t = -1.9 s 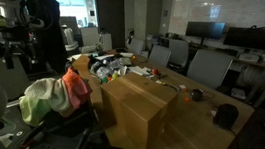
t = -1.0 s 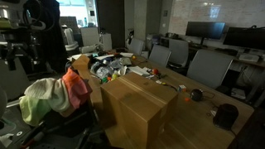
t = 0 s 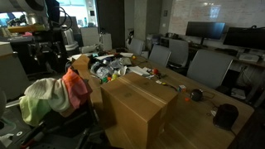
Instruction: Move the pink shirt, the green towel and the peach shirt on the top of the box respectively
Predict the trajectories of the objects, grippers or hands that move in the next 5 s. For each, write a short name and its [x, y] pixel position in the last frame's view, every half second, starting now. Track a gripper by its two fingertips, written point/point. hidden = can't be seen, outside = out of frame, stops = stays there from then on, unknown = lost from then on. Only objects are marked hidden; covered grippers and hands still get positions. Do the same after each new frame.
pink shirt: [77, 88] [77, 88] [77, 88] [77, 88] [77, 88] [77, 88] [76, 86] [73, 77] [75, 65] [83, 56] [89, 53]
gripper: [59, 62]/[42, 64] [70, 63]/[55, 65] [77, 64]/[63, 67] [78, 70]/[65, 72] [79, 72]/[67, 74] [75, 74]/[71, 75] [74, 72]/[73, 72] [69, 59]/[68, 60] [71, 45]/[70, 45] [83, 35]/[82, 35] [91, 32]/[90, 31]

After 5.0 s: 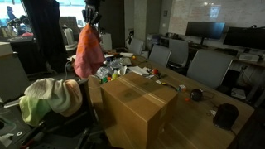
pink shirt: [89, 53] [88, 53] [86, 48] [85, 42] [93, 37] [103, 36] [114, 39] [122, 44] [128, 52] [129, 74] [128, 89]
gripper: [91, 32]/[90, 31] [90, 32]/[89, 32] [85, 27]/[84, 26] [82, 22]/[81, 22] [93, 17]/[93, 17] [103, 15]/[102, 15] [113, 19]/[113, 19] [127, 25]/[126, 25] [133, 30]/[133, 29] [128, 33]/[128, 34] [109, 35]/[107, 36]

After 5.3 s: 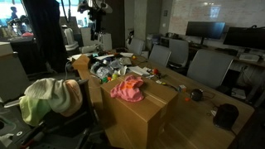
green towel: [44, 99] [44, 99] [44, 99] [44, 99] [44, 99] [44, 99] [43, 100] [42, 102] [43, 97] [44, 92] [47, 84]
gripper: [97, 40]/[93, 41] [88, 49]/[80, 49] [81, 60]/[69, 59] [73, 68]/[61, 66] [65, 72]/[52, 70] [54, 79]/[41, 78] [49, 88]/[35, 86] [46, 90]/[39, 88] [43, 89]/[42, 89] [46, 86]/[45, 86] [51, 70]/[50, 70]

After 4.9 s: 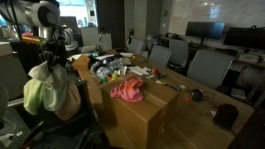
green towel: [46, 87] [56, 69] [69, 58] [85, 50] [94, 50] [110, 45] [119, 65] [123, 83] stops
gripper: [51, 72]/[49, 72] [58, 55]/[56, 54] [74, 41]/[73, 40] [89, 35]/[88, 35] [98, 37]/[97, 37] [111, 34]/[111, 33] [124, 33]/[123, 32] [121, 37]/[119, 36] [102, 44]/[95, 43] [81, 56]/[71, 56] [63, 68]/[50, 69]

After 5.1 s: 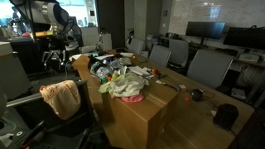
peach shirt: [62, 98] [62, 98] [62, 98] [62, 98] [62, 98] [63, 98] [63, 95] [63, 85] [67, 71] [75, 59] [83, 51]
gripper: [62, 70]/[49, 70] [60, 77]/[48, 77] [63, 81]/[51, 81] [67, 85]/[55, 85] [68, 86]/[58, 86] [65, 87]/[61, 87] [64, 85]/[63, 85] [65, 70]/[63, 70] [64, 54]/[63, 54] [71, 41]/[70, 41] [86, 31]/[85, 31]

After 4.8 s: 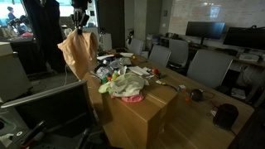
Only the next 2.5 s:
peach shirt: [79, 52] [90, 49] [100, 46] [110, 56] [120, 68] [130, 81]
gripper: [80, 34]/[79, 34] [93, 28]/[92, 28] [103, 28]/[102, 27] [118, 23]/[118, 23] [128, 24]/[127, 22] [115, 30]/[111, 28]

